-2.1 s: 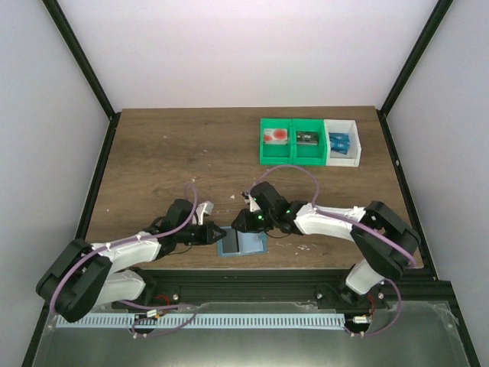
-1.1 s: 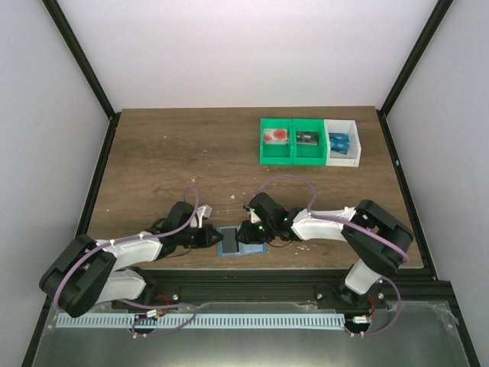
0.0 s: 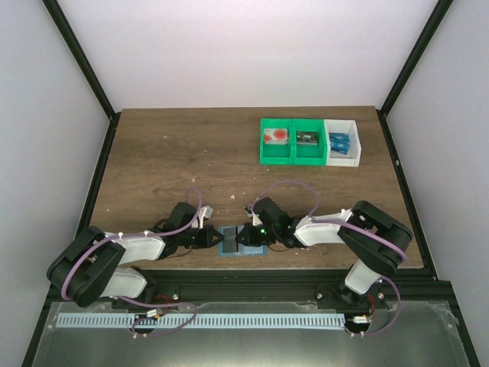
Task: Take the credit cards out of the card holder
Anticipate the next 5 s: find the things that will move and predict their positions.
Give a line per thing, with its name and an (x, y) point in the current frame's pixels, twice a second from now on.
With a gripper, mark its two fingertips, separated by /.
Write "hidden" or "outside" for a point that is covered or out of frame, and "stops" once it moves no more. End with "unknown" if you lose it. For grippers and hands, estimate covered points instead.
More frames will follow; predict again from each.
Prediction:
black VIP credit card: (231, 240) (233, 240) (238, 240) (248, 235) (248, 223) (240, 216) (237, 216) (237, 216) (236, 199) (237, 189) (237, 190)
robot's left gripper: (223, 237)/(223, 237) (224, 237)/(224, 237) (224, 237)/(224, 237) (224, 228)/(225, 228) (228, 203)/(231, 209) (226, 215)/(230, 228) (229, 219)/(232, 231) (228, 217)/(228, 217) (224, 198)/(224, 198) (222, 192)/(222, 192) (222, 194)/(222, 194)
robot's right gripper: (236, 240)/(236, 240) (238, 240)/(238, 240) (247, 238)/(247, 238) (256, 236)/(256, 236) (254, 222)/(254, 222) (248, 214)/(248, 214) (245, 214)/(245, 214) (245, 210)/(247, 217) (255, 212)/(258, 214) (253, 204)/(253, 205) (248, 202)/(249, 203)

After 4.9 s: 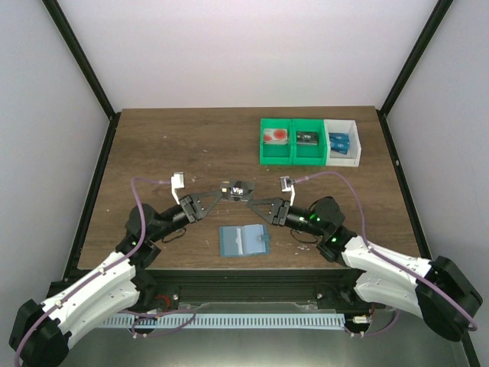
black VIP credit card: (237, 190) (253, 171) (273, 148) (287, 134) (297, 133) (307, 132) (308, 132) (307, 132) (307, 132) (307, 134) (307, 137)
robot's left gripper: (222, 193)/(222, 193) (221, 196)/(222, 196) (213, 194)/(225, 197) (204, 191)/(223, 208) (203, 193)/(222, 214) stops
robot's right gripper: (249, 202)/(249, 203) (248, 199)/(248, 199) (268, 175)/(268, 175) (307, 137)/(307, 137) (316, 134)/(316, 134) (315, 130)/(315, 130) (311, 135)/(311, 135) (311, 131)/(314, 133) (313, 125)/(316, 126) (309, 127)/(309, 127) (313, 129)/(313, 129)

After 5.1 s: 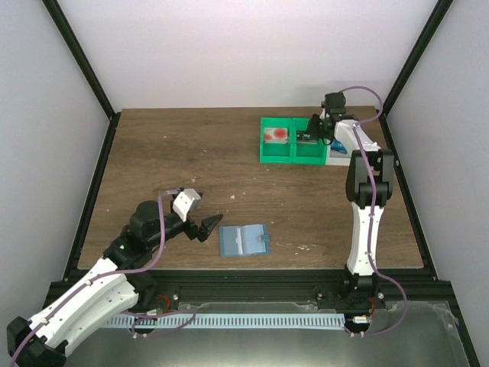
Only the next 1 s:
robot's left gripper: (203, 195)/(222, 216) (193, 189)/(216, 202) (187, 168)/(212, 173)
robot's right gripper: (313, 129)/(313, 129) (307, 126)/(314, 128) (299, 150)/(321, 155)

